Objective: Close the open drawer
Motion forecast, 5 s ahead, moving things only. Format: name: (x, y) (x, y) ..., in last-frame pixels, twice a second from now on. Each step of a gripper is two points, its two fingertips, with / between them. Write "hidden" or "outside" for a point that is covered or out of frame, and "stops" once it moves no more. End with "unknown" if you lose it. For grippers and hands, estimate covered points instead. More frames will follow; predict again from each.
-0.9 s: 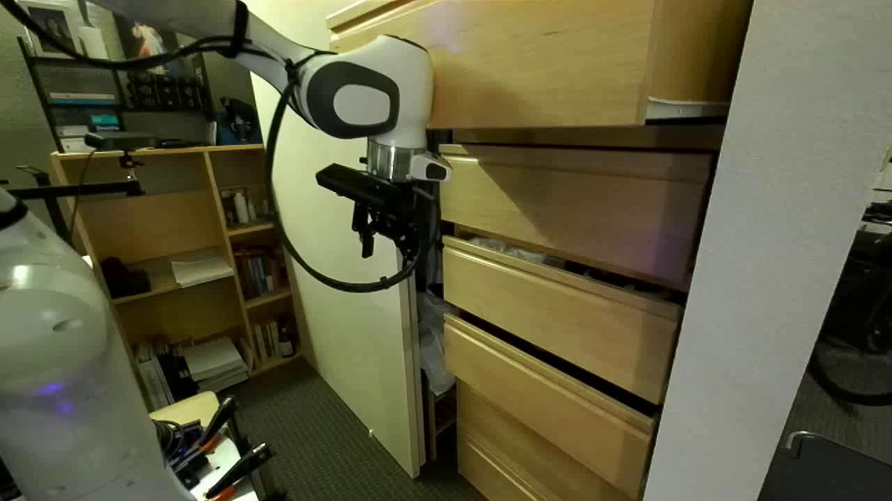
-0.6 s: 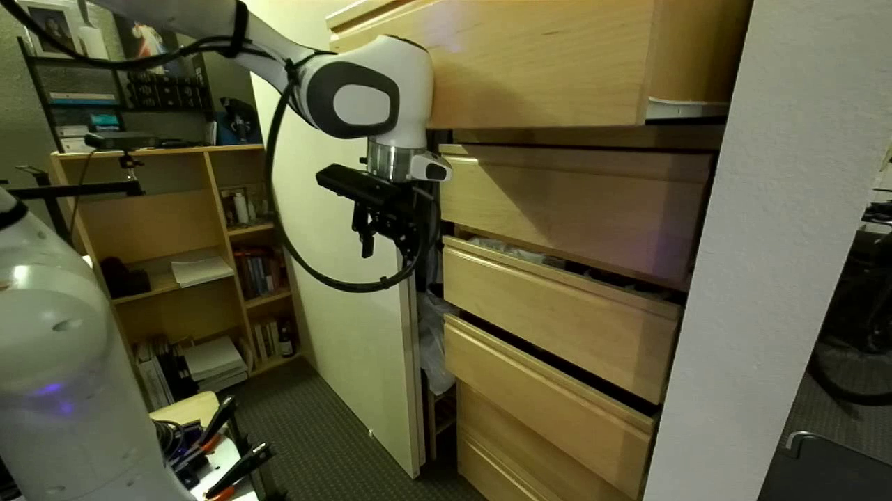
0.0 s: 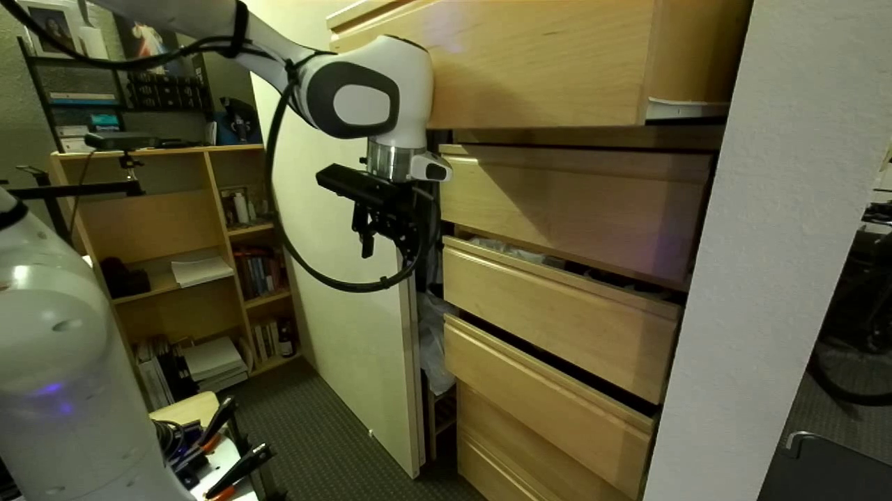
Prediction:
light wooden drawer: (537, 63) (537, 63) (537, 63) (537, 63) (537, 63) (537, 63) (537, 63) (537, 63) (541, 63) (554, 63) (566, 64)
gripper: (404, 277)/(369, 258) (373, 282)/(335, 265) (345, 258)/(299, 247) (346, 215)/(294, 218) (350, 155)/(298, 169) (360, 100)/(311, 122) (384, 86)/(338, 107) (421, 73)/(376, 91) (441, 73)/(396, 88) (469, 70)/(425, 83) (499, 53)/(455, 66)

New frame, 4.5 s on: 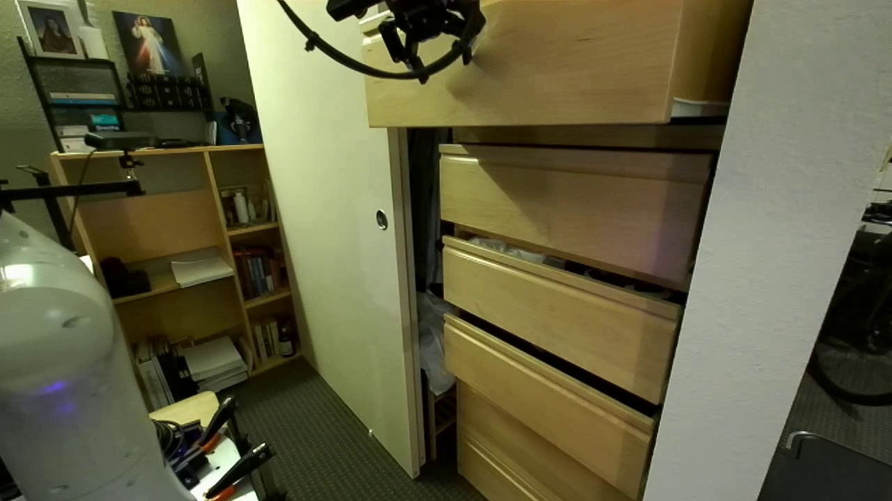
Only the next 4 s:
light wooden drawer: (555, 63) (567, 64) (580, 65) (592, 66) (604, 67) stops
gripper: (471, 69)/(427, 82) (500, 51)/(457, 65) (529, 49)/(486, 62) (559, 50)/(517, 64) (572, 43)/(530, 59) (567, 41)/(525, 56) (516, 46)/(472, 55) (471, 78)/(427, 82) (430, 134)/(388, 134)

